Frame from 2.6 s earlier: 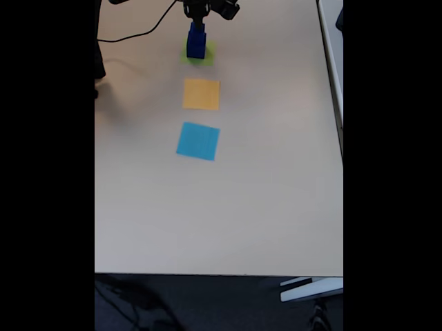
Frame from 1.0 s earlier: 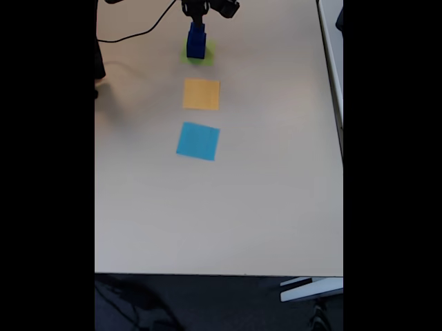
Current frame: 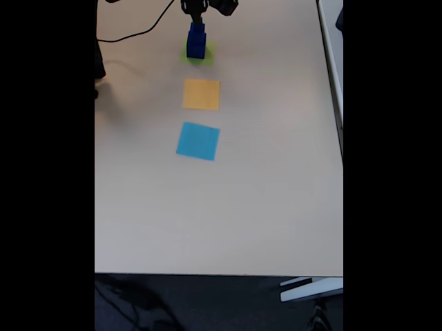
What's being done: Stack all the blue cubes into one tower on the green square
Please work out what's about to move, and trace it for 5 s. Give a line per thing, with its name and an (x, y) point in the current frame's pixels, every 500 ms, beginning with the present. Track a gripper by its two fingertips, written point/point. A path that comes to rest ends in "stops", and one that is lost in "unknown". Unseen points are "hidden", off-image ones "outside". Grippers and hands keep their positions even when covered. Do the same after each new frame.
gripper: (200, 24)/(200, 24) (200, 24)/(200, 24) (199, 22)/(199, 22) (200, 25)/(200, 25) (197, 10)/(197, 10) (194, 3)/(194, 3) (193, 3)/(193, 3) outside outside outside outside

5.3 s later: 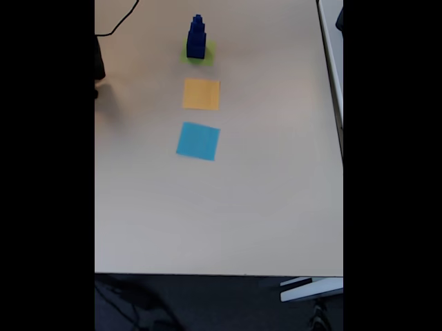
gripper: outside (163, 9)/(163, 9) (154, 45)/(154, 45) (149, 71)/(149, 71) (149, 80)/(149, 80) stops

